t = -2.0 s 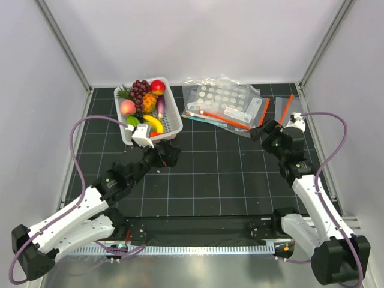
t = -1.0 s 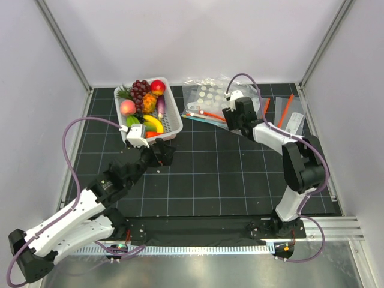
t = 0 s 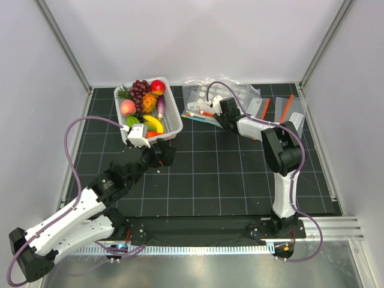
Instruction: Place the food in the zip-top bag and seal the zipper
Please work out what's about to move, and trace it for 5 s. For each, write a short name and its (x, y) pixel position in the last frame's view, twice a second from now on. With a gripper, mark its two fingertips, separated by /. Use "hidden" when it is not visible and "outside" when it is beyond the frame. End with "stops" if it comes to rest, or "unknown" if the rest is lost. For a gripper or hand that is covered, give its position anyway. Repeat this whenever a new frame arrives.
clear zip-top bag with orange zipper: (229, 106) (228, 106) (227, 105) (223, 110) (213, 126) (206, 137) (200, 142) (197, 146) (203, 144) (211, 143) (216, 144)
robot's left gripper: (155, 147)/(175, 147) (156, 147)/(175, 147) (156, 147)/(176, 148) (162, 148)/(181, 149) (172, 145)/(190, 149) (181, 146)/(193, 150) (189, 148)/(189, 148) (195, 152)/(195, 152) (191, 151)/(194, 152) (191, 151)/(194, 152) (195, 152)/(200, 153)
robot's right gripper: (227, 124)/(234, 118) (233, 120)/(236, 117) (232, 117)/(232, 117) (229, 114)/(229, 114) (211, 138)/(211, 138) (196, 148)/(196, 148) (194, 151)/(196, 150) (196, 148)/(204, 144) (209, 142)/(209, 142) (231, 133)/(231, 133) (225, 135)/(227, 135)

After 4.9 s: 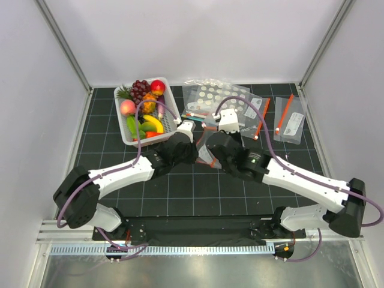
clear zip-top bag with orange zipper: (215, 142) (224, 154) (223, 154) (223, 154) (224, 153) (226, 151) (227, 148) stops
robot's left gripper: (195, 152)/(198, 153) (189, 147)/(200, 150) (160, 143)/(176, 141) (139, 144)/(158, 138) (135, 145)/(154, 139) (137, 146)/(156, 140) (153, 148)/(172, 145) (149, 144)/(170, 141) (140, 135)/(159, 128) (142, 132)/(161, 126) (145, 136)/(162, 130)
robot's right gripper: (228, 134)/(231, 134) (217, 140)/(222, 139) (204, 158)/(213, 153) (197, 169)/(208, 159) (202, 165)/(208, 159) (209, 155)/(209, 155) (214, 149)/(214, 149) stops

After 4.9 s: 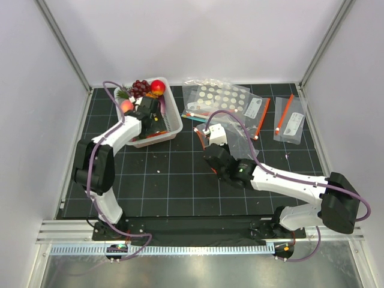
clear zip-top bag with orange zipper: (227, 147) (227, 147) (227, 147) (230, 149) (235, 150) (232, 153) (230, 155) (229, 155) (229, 155) (233, 154) (234, 154)
orange toy carrot: (153, 134) (158, 132) (161, 128) (181, 135) (197, 142) (209, 144) hidden hidden (233, 166) (238, 166) (239, 166)
robot's left gripper: (144, 136)/(161, 130) (151, 135)/(158, 132) (150, 130)/(157, 127) (160, 129)/(167, 127) (182, 141)/(190, 141) (189, 139)/(198, 140) (204, 147)/(213, 150) (202, 147)/(217, 153) (189, 137)/(209, 141) (151, 133)/(168, 126) (144, 130)/(163, 123)
robot's right gripper: (216, 148)/(216, 148) (216, 148)/(216, 148) (216, 149)/(216, 149) (217, 148)/(217, 148) (225, 143)/(225, 143) (217, 148)/(217, 148) (216, 149)/(216, 149) (216, 147)/(216, 147) (219, 147)/(219, 147) (228, 147)/(228, 147) (227, 147)/(227, 147)

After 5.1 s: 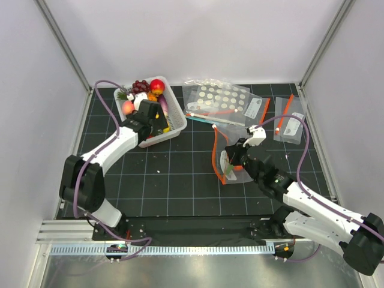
clear zip-top bag with orange zipper: (234, 154) (233, 155) (233, 155) (232, 155) (227, 154) (225, 148) (223, 150) (221, 157) (227, 157) stops
orange toy carrot: (239, 166) (238, 167) (238, 167) (236, 167) (227, 164) (225, 162) (225, 166) (230, 171) (241, 170) stops
green and yellow toy mango: hidden (153, 127) (153, 130) (180, 140) (207, 150) (212, 148) (217, 150) (224, 156) (229, 161) stops
robot's left gripper: (144, 130)/(162, 123) (145, 127)/(160, 121) (144, 130)/(157, 123) (166, 133)/(182, 130) (202, 145)/(216, 151) (208, 146)/(223, 152) (204, 143)/(222, 150) (190, 131)/(210, 136) (157, 129)/(176, 124) (152, 124)/(169, 116) (157, 125)/(172, 119)

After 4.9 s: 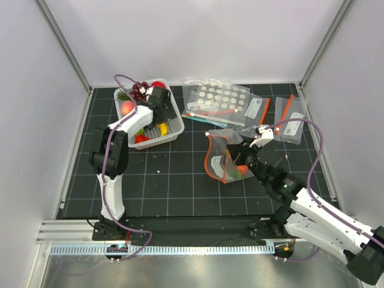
clear zip-top bag with orange zipper: (227, 157) (227, 157) (227, 157) (228, 156) (230, 155) (232, 153) (234, 153) (233, 153) (226, 155) stops
orange toy carrot: (241, 170) (241, 170) (241, 170) (241, 170) (242, 169) (243, 168) (245, 166) (244, 167) (236, 169) (230, 170) (230, 168)
yellow toy banana: (158, 124) (158, 124) (155, 118) (172, 124) (196, 139) (219, 157) (226, 164) (225, 161) (224, 152) (226, 143) (230, 149)
robot's left gripper: (157, 124)/(172, 117) (160, 129)/(163, 127) (153, 118)/(159, 115) (165, 114)/(169, 111) (197, 135)/(201, 134) (220, 166)/(223, 167) (228, 176)/(231, 176) (224, 169)/(227, 170) (227, 155)/(231, 155) (226, 148)/(230, 147) (226, 149)/(230, 150)
robot's right gripper: (228, 145)/(228, 145) (228, 145)/(228, 145) (228, 145)/(228, 145) (228, 145)/(228, 145) (229, 144)/(229, 144) (235, 141)/(235, 141) (241, 140)/(241, 140) (237, 142)/(237, 142) (231, 143)/(231, 143) (231, 143)/(231, 143) (238, 144)/(238, 144)

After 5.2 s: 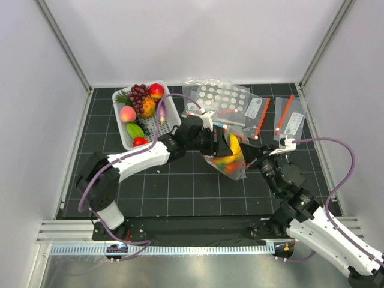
green and yellow toy mango: (232, 158) (232, 157) (233, 156) (241, 155) (234, 154) (230, 154) stops
yellow toy banana: (232, 152) (235, 153) (236, 153) (243, 155) (238, 152) (235, 150) stops
robot's left gripper: (221, 150)/(232, 152) (216, 143)/(231, 149) (207, 138)/(224, 145) (187, 132)/(207, 135) (168, 129)/(190, 129) (150, 130)/(171, 125) (139, 127)/(159, 121) (135, 136)/(152, 130) (140, 137)/(147, 135) (141, 131)/(155, 127) (139, 140)/(158, 136)
robot's right gripper: (241, 144)/(241, 144) (242, 144)/(242, 144) (240, 144)/(240, 144) (241, 131)/(241, 131) (241, 133)/(241, 133) stops

